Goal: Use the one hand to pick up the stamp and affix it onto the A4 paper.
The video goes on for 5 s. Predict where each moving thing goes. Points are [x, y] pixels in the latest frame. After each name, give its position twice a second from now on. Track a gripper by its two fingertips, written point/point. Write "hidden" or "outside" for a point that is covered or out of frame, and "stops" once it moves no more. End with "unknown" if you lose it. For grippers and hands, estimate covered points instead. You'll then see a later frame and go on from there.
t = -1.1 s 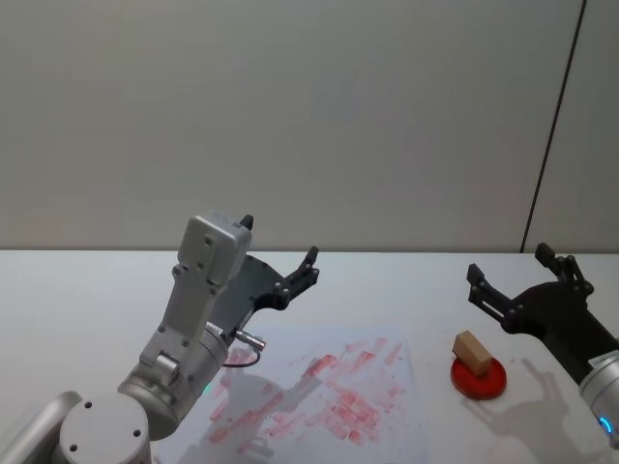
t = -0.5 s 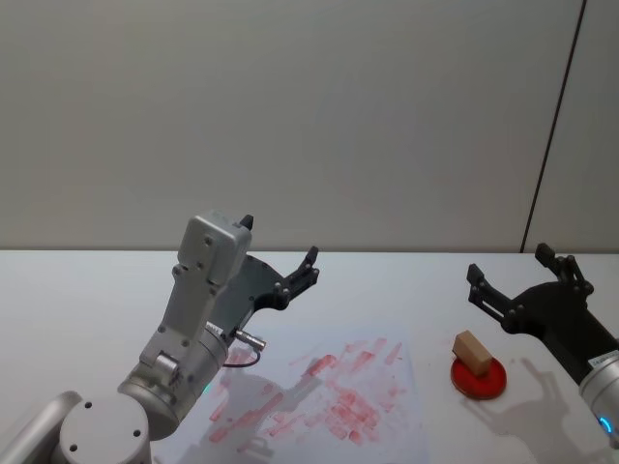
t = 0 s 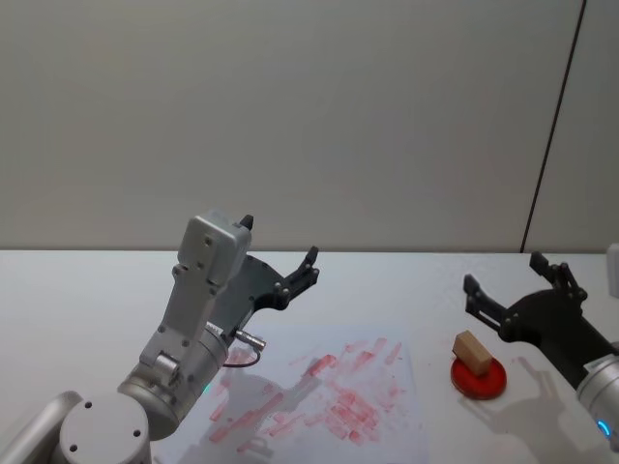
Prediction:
wooden stamp block: [472, 353] [472, 353] [472, 353] [472, 353] [472, 353] [456, 338] [440, 323] [401, 335] [393, 359] stops
robot's right gripper: [470, 283]/[532, 261] [465, 318]/[522, 291] [463, 345]/[516, 320] [457, 355]/[505, 333] [460, 353]/[487, 341] [467, 343]/[478, 338] [436, 321]/[447, 315] [397, 334]/[408, 326] [387, 357]/[397, 349] [387, 368]/[396, 360] [388, 371]/[398, 363]

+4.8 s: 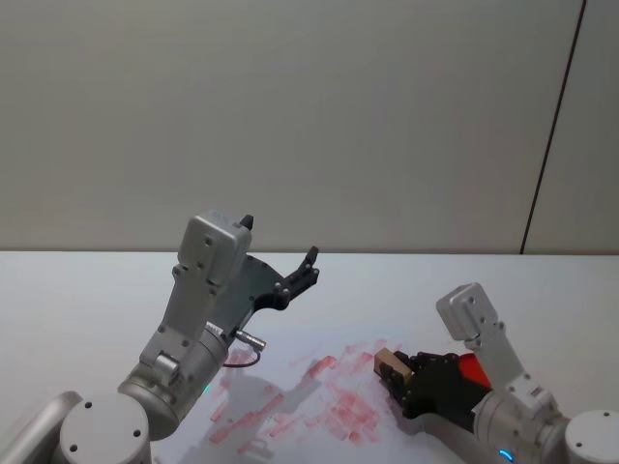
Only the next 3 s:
wooden stamp block: [393, 368] [397, 356] [427, 307] [450, 321] [469, 335] [471, 345] [472, 355]
robot's right gripper: [387, 371]/[397, 362] [390, 357]/[400, 349] [421, 307]/[432, 300] [452, 314]/[463, 307] [466, 335]/[477, 329] [470, 350]/[481, 343] [452, 350]/[485, 331]

